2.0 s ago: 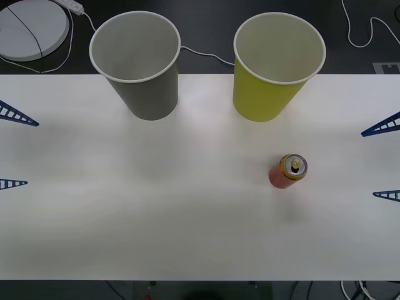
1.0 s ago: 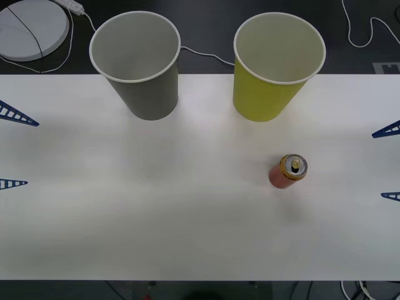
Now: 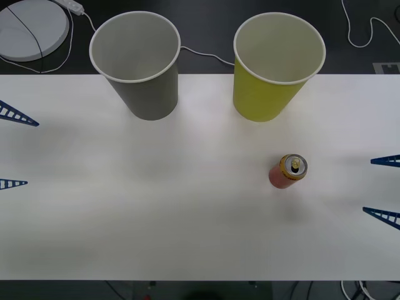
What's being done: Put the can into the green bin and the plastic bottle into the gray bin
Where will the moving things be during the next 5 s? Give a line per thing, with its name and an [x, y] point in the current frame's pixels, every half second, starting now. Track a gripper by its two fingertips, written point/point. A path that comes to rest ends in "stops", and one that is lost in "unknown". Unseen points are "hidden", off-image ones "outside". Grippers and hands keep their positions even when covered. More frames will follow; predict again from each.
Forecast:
robot's right gripper: [366, 209]/[373, 163] [351, 208]/[365, 168] [333, 214]/[349, 177] [319, 212]/[338, 179] [302, 210]/[322, 179] [285, 200]/[306, 172] [272, 192]/[293, 165] [260, 185]/[282, 158] [261, 179]/[276, 160] [266, 173]/[271, 166] [270, 178]/[273, 170]

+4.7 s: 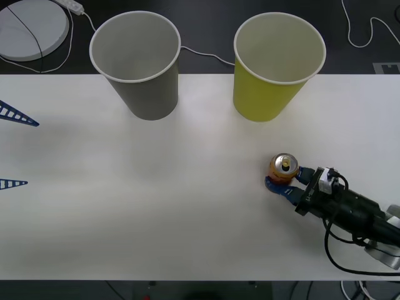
red and gold soda can: [283, 171] [297, 173] [318, 168] [346, 156] [369, 142] [377, 116] [364, 80] [343, 47] [315, 28] [301, 18] [277, 47]
robot's right gripper: [266, 174]/[271, 167] [277, 180]/[280, 171] [302, 176]/[304, 166] [323, 165]/[325, 156] [349, 152]/[352, 144] [361, 129]/[365, 121] [353, 96]/[358, 88] [324, 61]/[329, 55] [298, 43]/[304, 37] [286, 31]/[292, 25] [278, 38]/[302, 13]

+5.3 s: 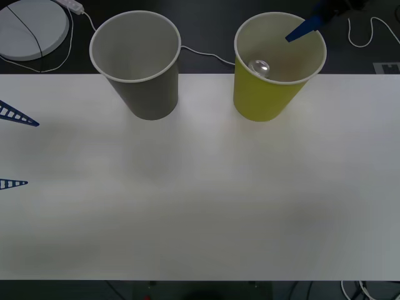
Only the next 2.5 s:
robot's right gripper: [289, 38]/[312, 12] [328, 52]/[339, 21] [355, 91]/[352, 51] [372, 126]/[362, 79] [388, 154]/[376, 103] [382, 180]/[372, 126]

